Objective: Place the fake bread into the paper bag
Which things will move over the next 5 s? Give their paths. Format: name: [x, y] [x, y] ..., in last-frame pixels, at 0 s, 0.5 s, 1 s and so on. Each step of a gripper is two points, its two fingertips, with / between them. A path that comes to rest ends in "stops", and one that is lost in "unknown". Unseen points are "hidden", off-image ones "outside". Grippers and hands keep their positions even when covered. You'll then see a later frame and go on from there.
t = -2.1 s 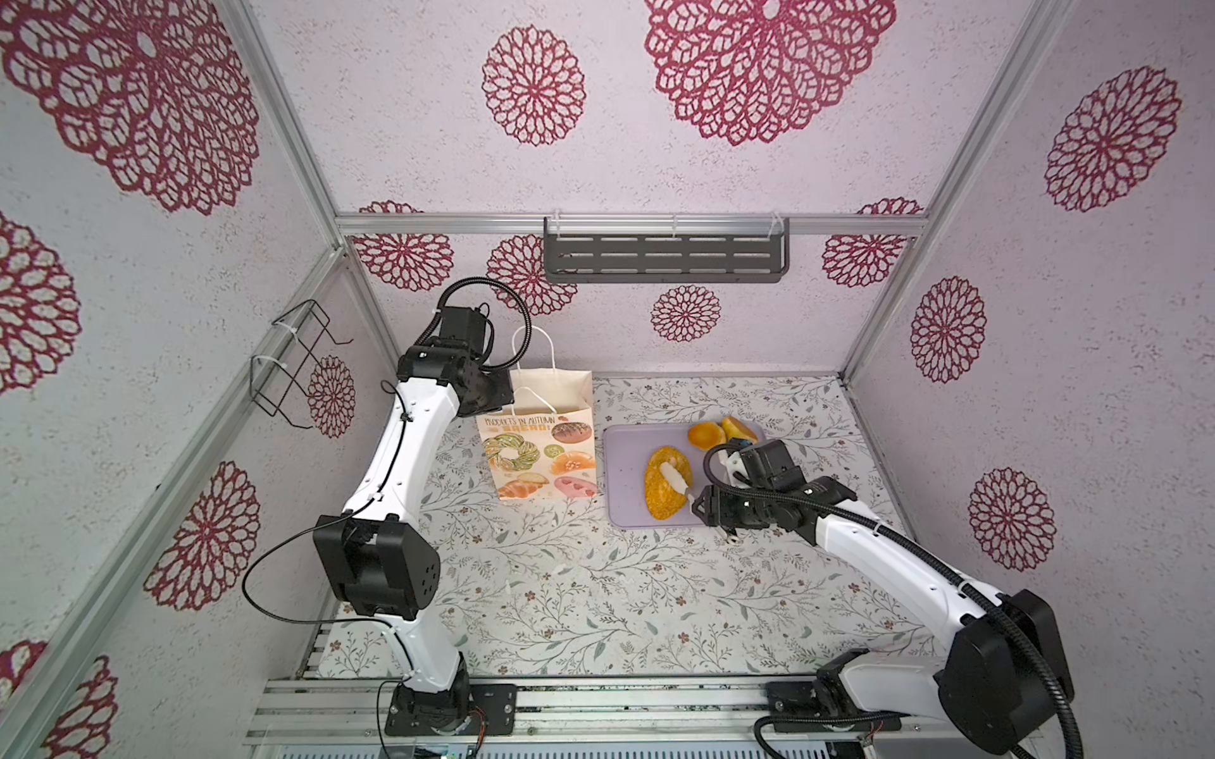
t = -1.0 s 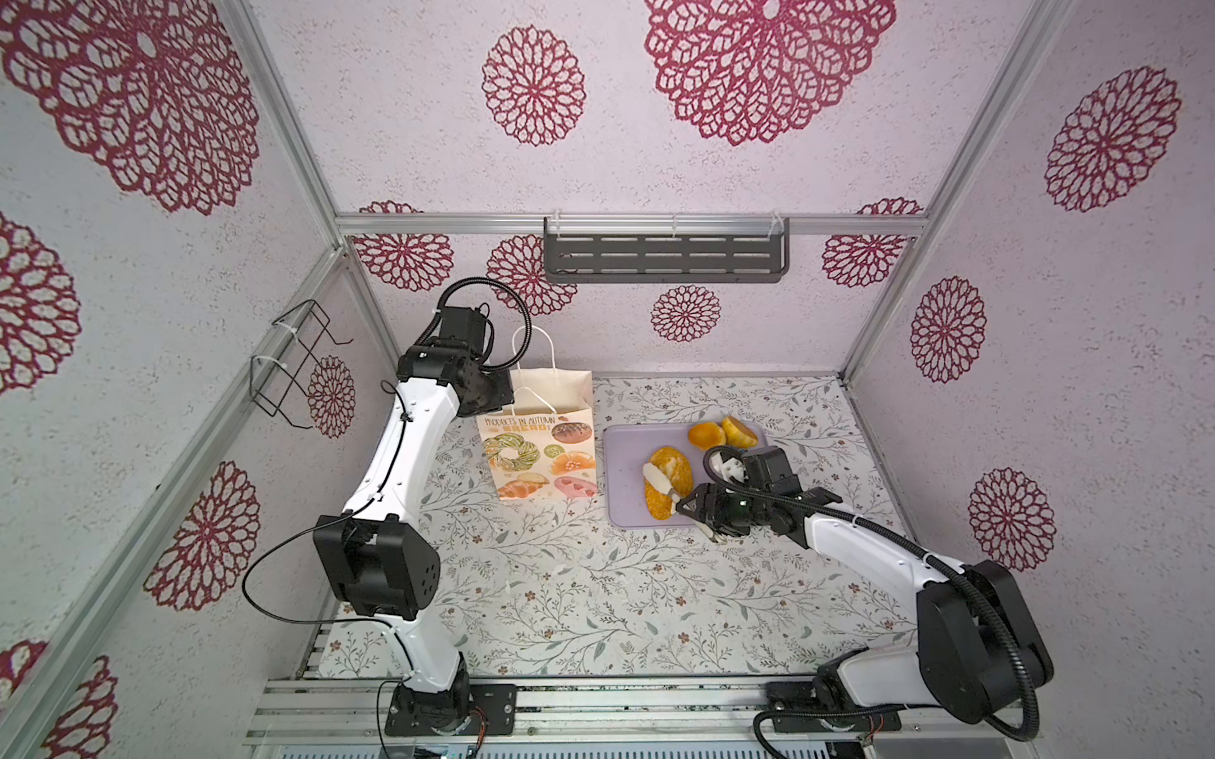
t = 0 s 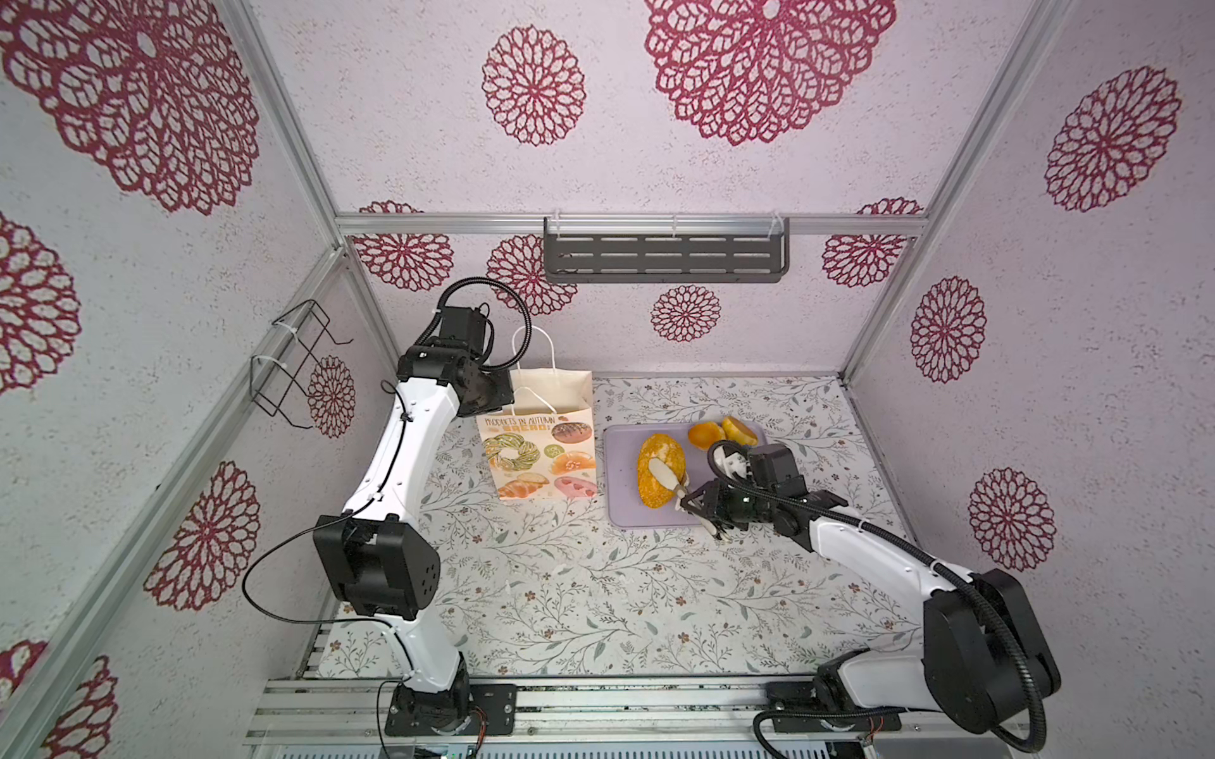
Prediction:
large oval bread loaf: [661, 469] [664, 450] [663, 402] [662, 376] [631, 351] [600, 326] [570, 344] [551, 354] [550, 371] [548, 394] [545, 418]
robot's right gripper: [682, 502]/[691, 507] [687, 488]/[695, 492] [688, 448]/[696, 452] [689, 426]/[696, 429] [677, 397]/[684, 400] [636, 387]/[644, 387] [604, 404]/[613, 402] [587, 415]/[597, 411] [590, 430]/[599, 425] [587, 434]/[603, 424] [590, 422]/[607, 412]

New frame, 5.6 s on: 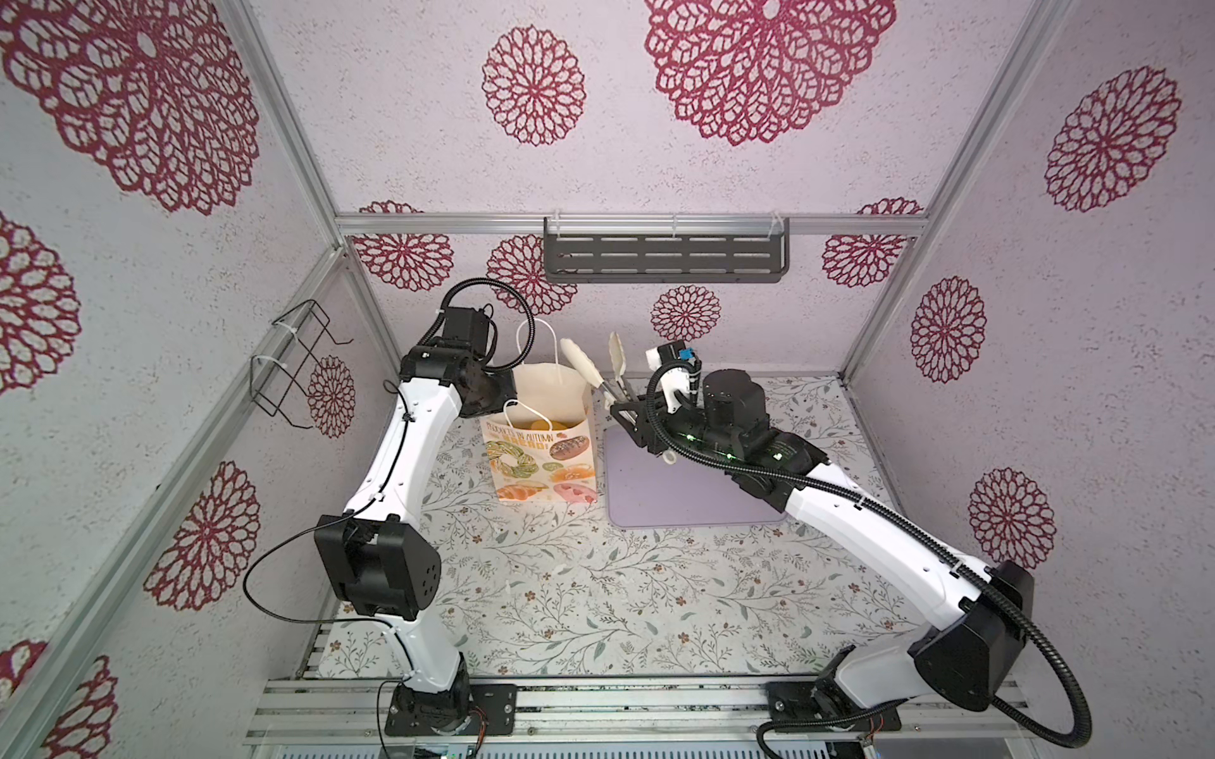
robot's right gripper: [613, 408]/[631, 400] [672, 426]/[691, 424] [705, 453]/[726, 453] [735, 479]/[758, 482] [756, 496]/[781, 500] [770, 505]/[796, 509] [763, 505]/[787, 507] [758, 507]/[782, 508] [757, 507]/[777, 508] stops

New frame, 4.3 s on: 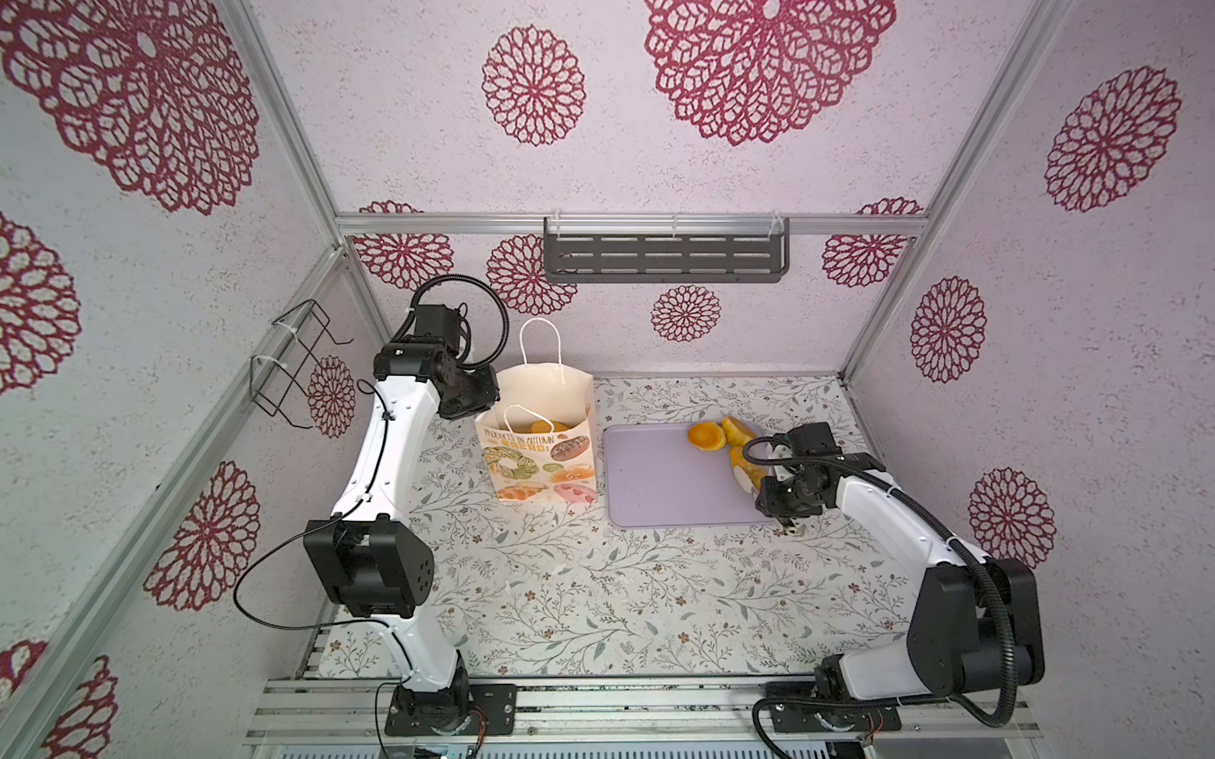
long narrow bread roll: [752, 471] [749, 466] [747, 464] [748, 460] [750, 447] [750, 431] [735, 414] [702, 381] [664, 371] [622, 368] [575, 371]
robot's right gripper: [758, 506]/[775, 507] [754, 499]/[776, 499] [754, 501]/[766, 502] [755, 502]/[766, 504] [754, 500]/[765, 502] [752, 484]/[762, 486] [740, 473]/[750, 475] [713, 449]/[721, 449] [680, 435]/[689, 435] [641, 431]/[650, 429] [598, 431]/[607, 428]

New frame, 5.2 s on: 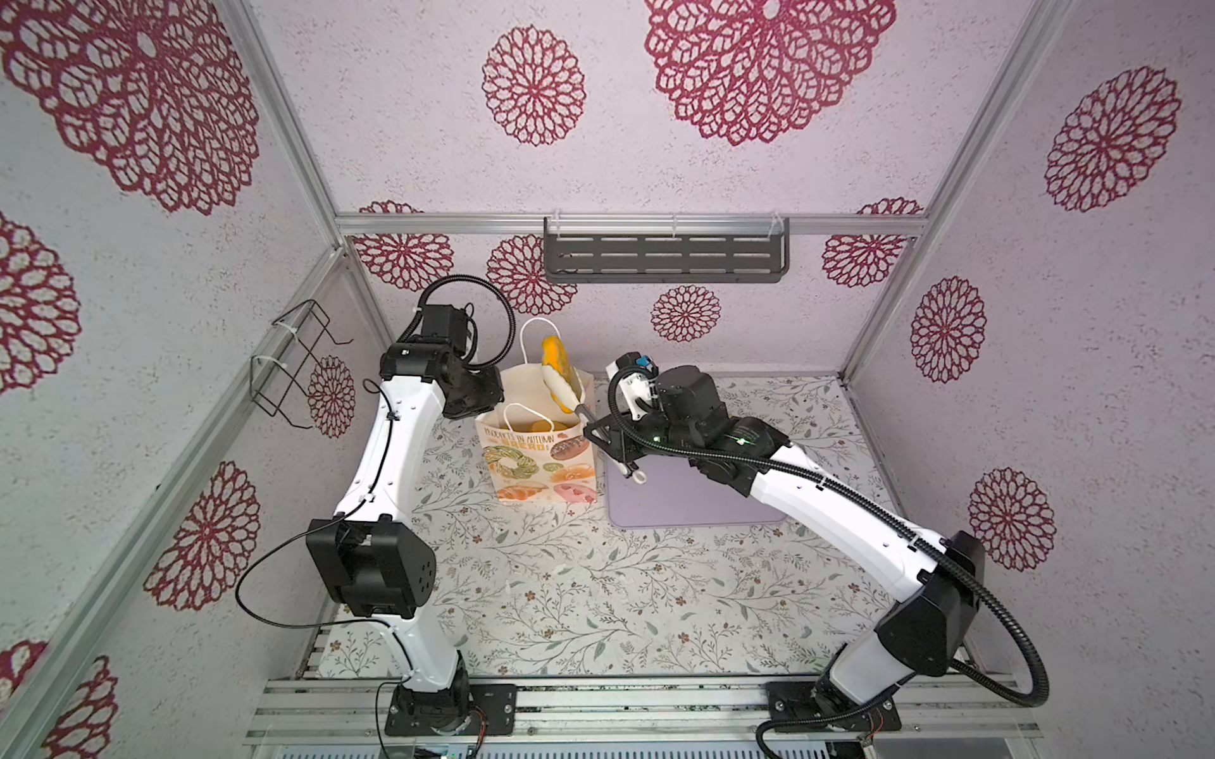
long narrow bread roll: [558, 372] [540, 374] [530, 386] [538, 410] stops
robot's right gripper: [585, 432]/[594, 429] [564, 430]/[574, 427] [558, 433]/[572, 429] [558, 433]/[575, 427] [591, 418]/[610, 410] [651, 413]/[672, 409] [688, 431]/[709, 431] [716, 454]/[737, 457] [729, 466]/[748, 472] [732, 473]/[750, 481] [729, 475]/[745, 483]

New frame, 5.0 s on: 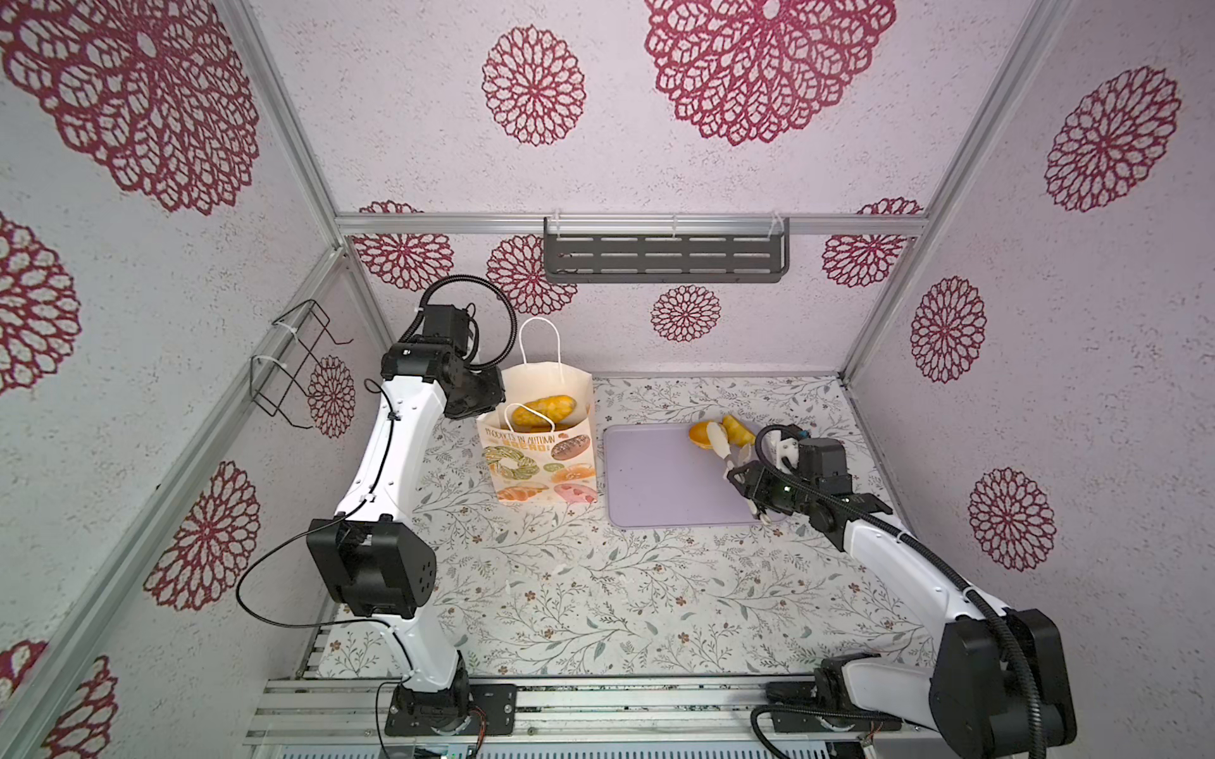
small round bun: [706, 435] [706, 435] [706, 435] [706, 435] [708, 433] [712, 430] [713, 422] [699, 414] [674, 386] [656, 374] [629, 364]
robot's right gripper: [729, 475]/[746, 483] [723, 476]/[737, 485] [719, 478]/[731, 487] [716, 464]/[727, 472] [716, 467]/[723, 473] [720, 470]/[727, 475] [725, 464]/[732, 469] [713, 462]/[721, 467] [691, 438]/[698, 441] [674, 437]/[682, 439] [653, 427]/[661, 428]

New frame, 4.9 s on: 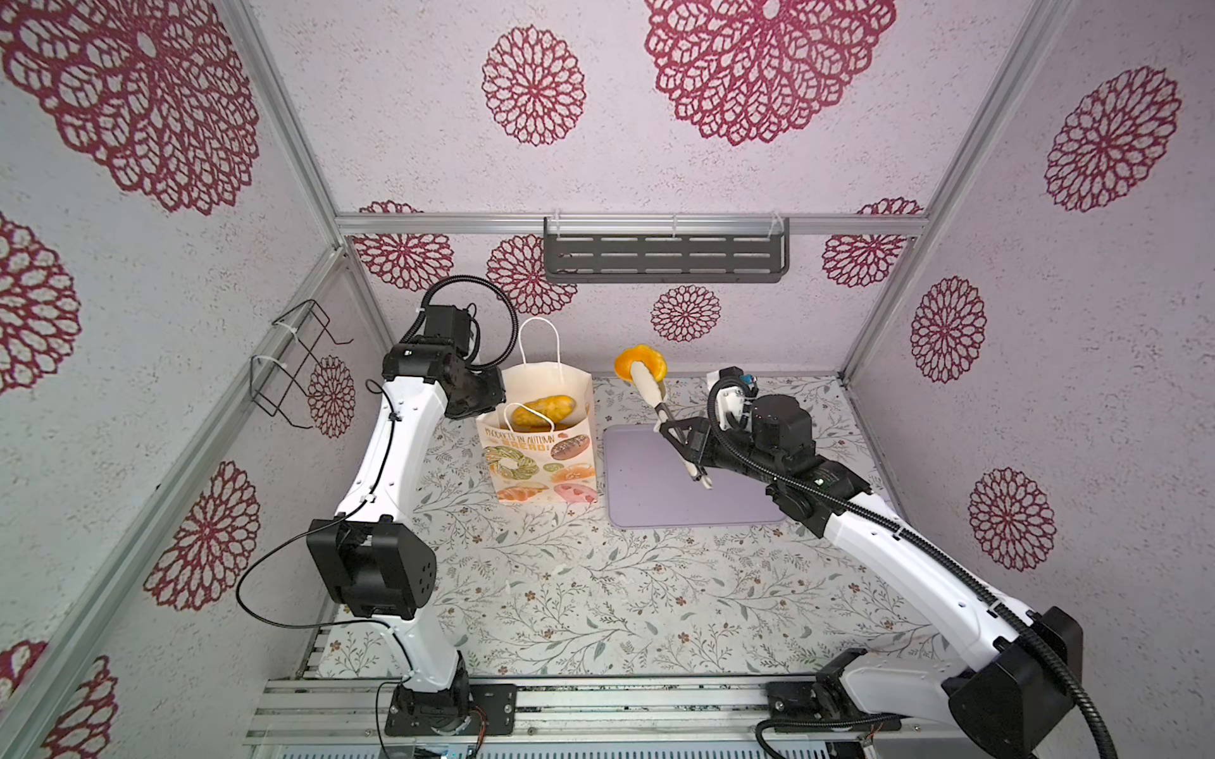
small round bun: [640, 364] [600, 362] [556, 366] [538, 386] [528, 407] [521, 417] stops
robot's right gripper: [661, 428]/[669, 429] [627, 428]/[635, 428] [592, 433]/[600, 431] [573, 446]/[582, 444] [564, 450]/[578, 447] [562, 447]/[578, 444] [578, 433]/[596, 428] [617, 421]/[637, 417] [674, 424]/[697, 422] [699, 437]/[723, 436] [720, 446]/[745, 445]

